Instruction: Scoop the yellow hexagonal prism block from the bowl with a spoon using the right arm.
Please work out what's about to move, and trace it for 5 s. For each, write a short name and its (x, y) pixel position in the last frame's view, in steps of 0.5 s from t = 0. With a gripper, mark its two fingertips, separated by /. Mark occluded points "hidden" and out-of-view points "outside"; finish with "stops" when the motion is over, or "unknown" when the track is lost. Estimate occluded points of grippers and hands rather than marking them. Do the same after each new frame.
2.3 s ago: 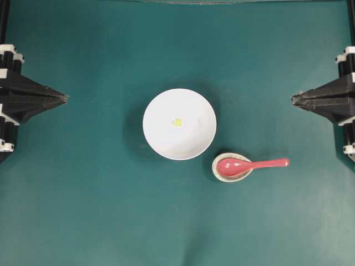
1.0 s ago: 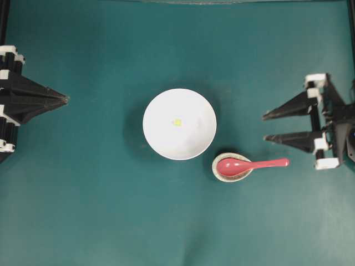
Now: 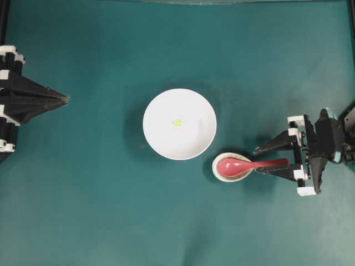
red ceramic spoon: (250, 166) (250, 166) (250, 166) (249, 166) (248, 168) (241, 163) (225, 148) (212, 127) (204, 120) (199, 121) (193, 121)
yellow hexagonal block: (177, 122) (177, 122) (177, 122) (177, 122) (177, 122) (177, 122) (177, 122) (177, 122) (177, 122) (175, 122) (170, 122)
right gripper: (254, 152)/(256, 170) (254, 154)/(256, 171) (255, 156)/(256, 172) (254, 160)/(255, 171) (254, 161)/(254, 171) (248, 156)/(249, 167) (236, 140)/(235, 151) (227, 118)/(225, 129) (216, 111)/(214, 121) (210, 113)/(208, 122) (203, 114)/(201, 123)

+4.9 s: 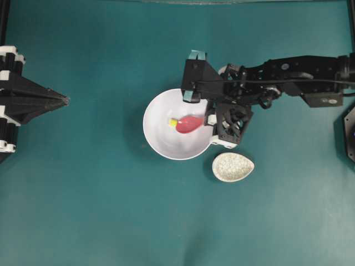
red ceramic spoon: (195, 122) (184, 119) (180, 120) (175, 118) (172, 116) (172, 114) (172, 114) (171, 114) (171, 114) (170, 113) (182, 112)
yellow hexagonal block: (173, 122) (162, 120) (157, 121) (153, 119) (150, 116) (148, 115) (146, 114) (145, 114) (145, 114) hidden hidden
right gripper: (206, 115)/(204, 124) (194, 112)/(193, 121) (190, 113)/(188, 121) (186, 111)/(184, 119) (184, 108)/(181, 117) (184, 107)/(181, 117) (183, 107)/(181, 116) (183, 107)/(180, 116) (182, 107)/(180, 116) (181, 106)/(179, 115) (193, 105)/(191, 115)

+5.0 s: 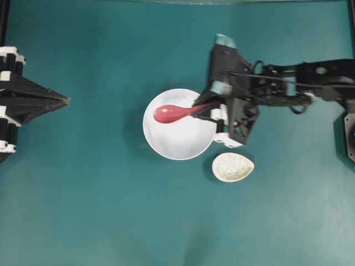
red ceramic spoon: (183, 112) (217, 147) (241, 159) (251, 160) (249, 164) (247, 167) stops
right gripper: (193, 105)/(191, 115) (226, 138)/(225, 149) (251, 152)/(251, 162) (259, 153)/(259, 163) (258, 156)/(257, 168) (256, 153)/(256, 167) (244, 132)/(243, 146) (232, 112)/(229, 125) (214, 97)/(211, 106) (204, 99)/(200, 105) (206, 100)/(202, 105)

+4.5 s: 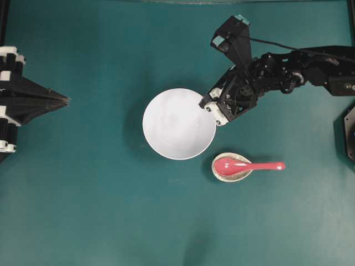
white bowl: (180, 124) (180, 124) (181, 124) (184, 127) (196, 121) (215, 117) (229, 116) (232, 116) stops
right gripper: (204, 99)/(200, 105) (206, 100)/(202, 105) (208, 101)/(205, 105) (209, 102)/(207, 106) (220, 95)/(217, 99) (242, 89)/(239, 93) (256, 90)/(253, 94) (260, 91)/(257, 95) (259, 92)/(256, 97) (254, 79)/(248, 88) (231, 67)/(223, 80)

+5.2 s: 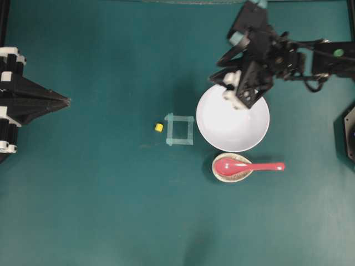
yellow hexagonal block: (159, 127) (159, 127) (159, 127) (159, 127) (162, 126) (163, 126) hidden hidden hidden hidden (235, 117)
right gripper: (217, 64)/(210, 79) (176, 95)/(169, 110) (158, 112)/(151, 128) (157, 118)/(149, 135) (157, 119)/(151, 135) (160, 119)/(154, 134) (172, 116)/(167, 129) (186, 111)/(182, 124) (204, 110)/(200, 120) (219, 109)/(214, 122) (228, 95)/(221, 108)

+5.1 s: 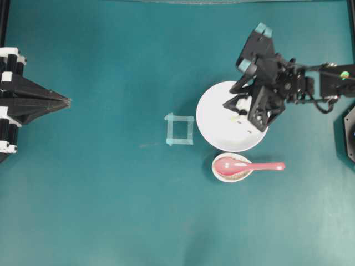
yellow hexagonal block: (235, 117) (222, 119) (232, 119) (231, 118) (229, 117) (227, 116) (206, 111) (190, 117) (187, 122) (185, 124) (184, 124)
white bowl: (233, 116) (233, 116) (233, 116) (231, 116) (229, 116) (227, 116) (204, 109) (188, 115) (184, 121) (182, 122) (181, 122)
right gripper: (230, 91)/(223, 105) (254, 83)/(246, 95) (258, 87)/(250, 99) (255, 87)/(248, 96) (251, 87)/(247, 93) (248, 87)/(245, 91) (227, 82)/(224, 85) (210, 87)/(207, 91) (206, 93)/(203, 97) (204, 94)/(201, 98) (202, 94)/(200, 98)

